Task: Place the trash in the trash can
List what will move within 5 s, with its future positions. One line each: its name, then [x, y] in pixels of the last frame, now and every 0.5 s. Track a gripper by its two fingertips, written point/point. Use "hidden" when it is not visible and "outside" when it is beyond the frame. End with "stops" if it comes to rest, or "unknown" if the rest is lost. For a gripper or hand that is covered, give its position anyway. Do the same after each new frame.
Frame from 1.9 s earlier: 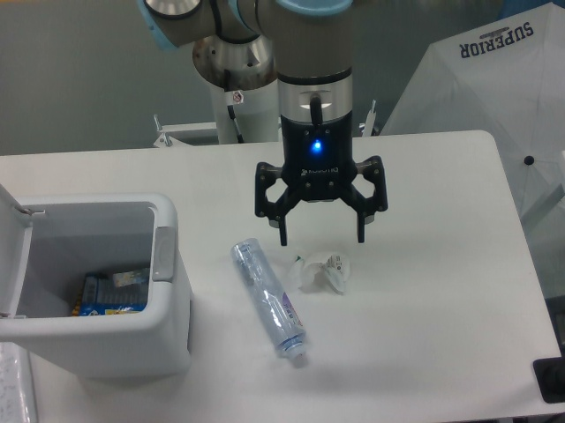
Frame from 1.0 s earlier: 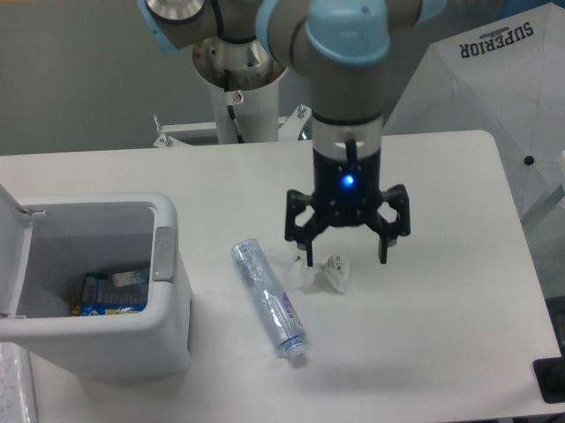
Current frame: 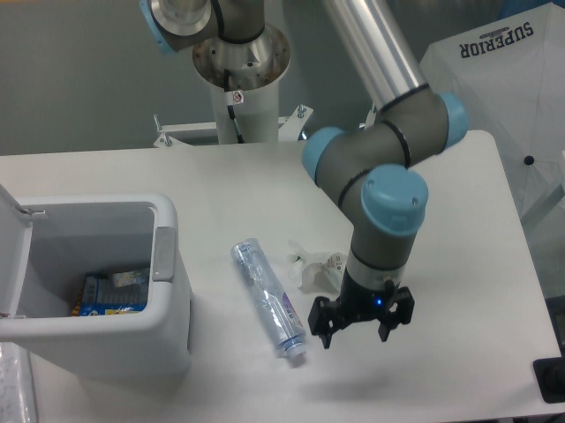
clear plastic bottle: [269, 298] [269, 298] [269, 298] [269, 298] [269, 298] [269, 298] [269, 298] [269, 298] [271, 297] [275, 300] [280, 303]
gripper: [381, 337]/[329, 345] [370, 349]/[320, 357] [349, 361]/[300, 372] [334, 363]/[286, 376] [328, 360]/[285, 373] [323, 359]/[286, 369] [319, 357]/[285, 366] [314, 358]/[286, 365] [309, 358]/[289, 363] [312, 359]/[295, 364] [323, 366]/[305, 371]

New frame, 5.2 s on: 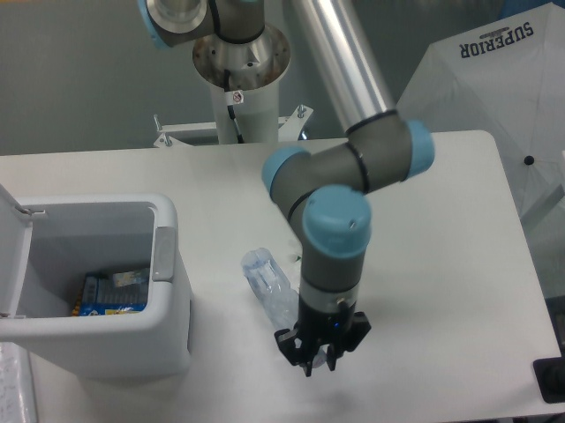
clear plastic bottle: [283, 305] [303, 317] [294, 299] [258, 275] [208, 252] [149, 239] [105, 255] [74, 257] [95, 277] [111, 293] [111, 293]
gripper: [325, 366]/[306, 371] [359, 375]/[337, 379] [362, 341]/[336, 340] [316, 308]/[286, 304] [274, 274]/[242, 267] [200, 268]/[168, 258] [112, 296]/[81, 283] [71, 294]/[42, 278] [85, 294]/[22, 258] [171, 283]/[100, 250] [258, 292]/[189, 269]

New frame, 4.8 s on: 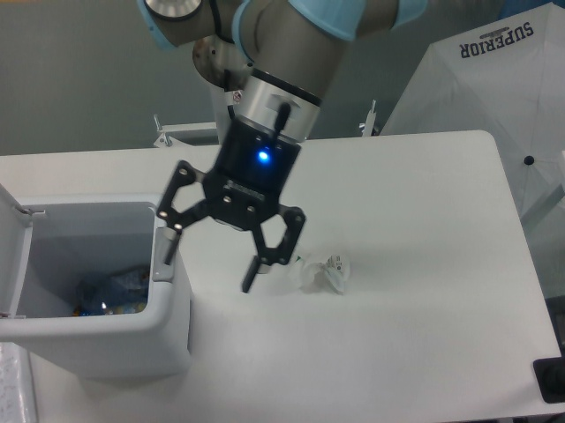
crumpled white wrapper: [321, 271] [321, 271] [321, 271] [321, 271] [321, 271] [321, 271] [321, 271] [324, 278] [321, 305] [303, 351] [283, 398]
gripper: [244, 286]/[174, 261] [291, 296]/[230, 279] [317, 288]/[264, 269] [335, 274]/[291, 254] [343, 262]/[306, 238] [338, 265]/[301, 241] [331, 263]/[303, 245] [315, 261]/[308, 257] [314, 274]/[311, 272] [291, 344]/[287, 344] [274, 401]/[270, 402]

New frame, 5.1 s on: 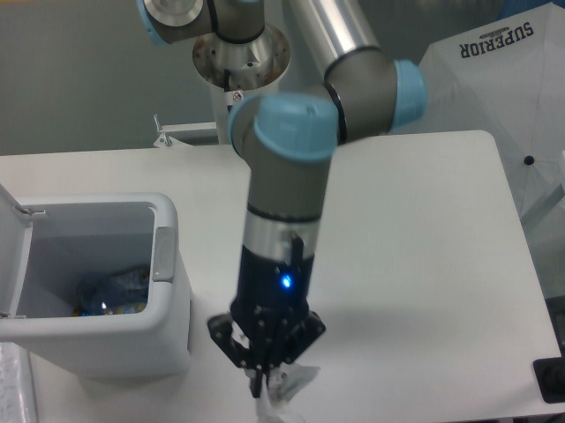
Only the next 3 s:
crumpled white wrapper: [279, 409] [211, 356] [140, 311] [98, 295] [82, 291] [101, 284] [91, 278]
gripper: [261, 398]/[256, 399] [203, 332]/[197, 332] [135, 266]/[129, 265] [71, 259]/[62, 257] [81, 262]/[31, 246] [123, 261]/[45, 233] [158, 258]/[80, 233]

